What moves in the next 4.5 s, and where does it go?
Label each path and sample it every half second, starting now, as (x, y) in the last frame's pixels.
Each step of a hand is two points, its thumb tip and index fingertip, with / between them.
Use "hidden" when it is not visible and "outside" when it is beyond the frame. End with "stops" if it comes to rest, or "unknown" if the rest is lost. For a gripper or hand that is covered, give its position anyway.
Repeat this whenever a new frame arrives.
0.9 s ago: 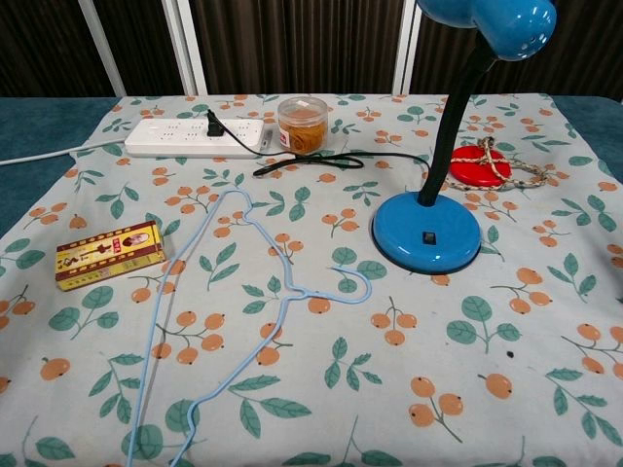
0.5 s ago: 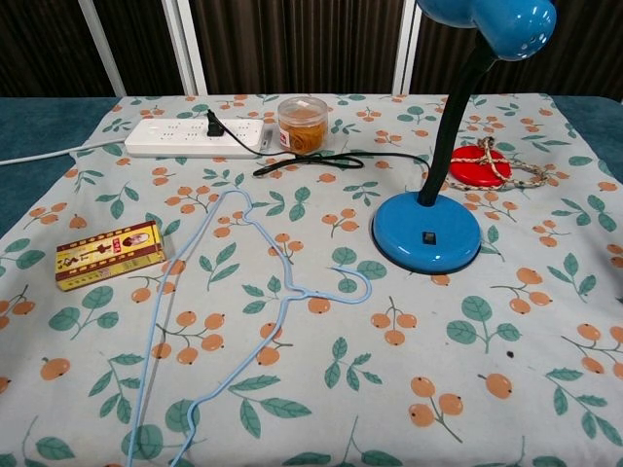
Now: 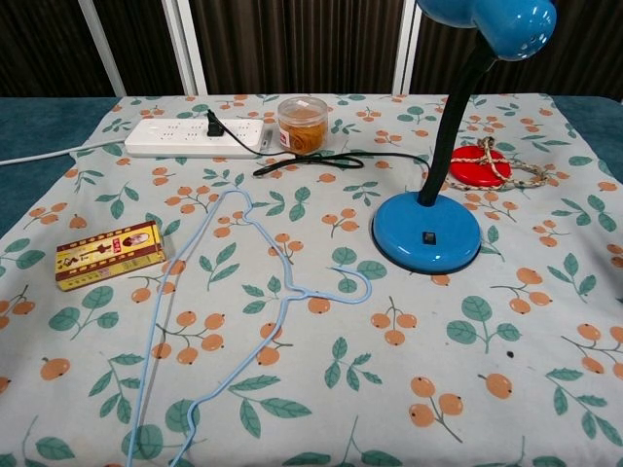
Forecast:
five-fingered robot hand: outside outside (578, 215)/(552, 146) (492, 255)/(443, 192) (468, 282)/(422, 229) (474, 289)/(428, 240) (477, 291)/(428, 240) (479, 292)/(428, 240) (524, 243)/(477, 174) outside

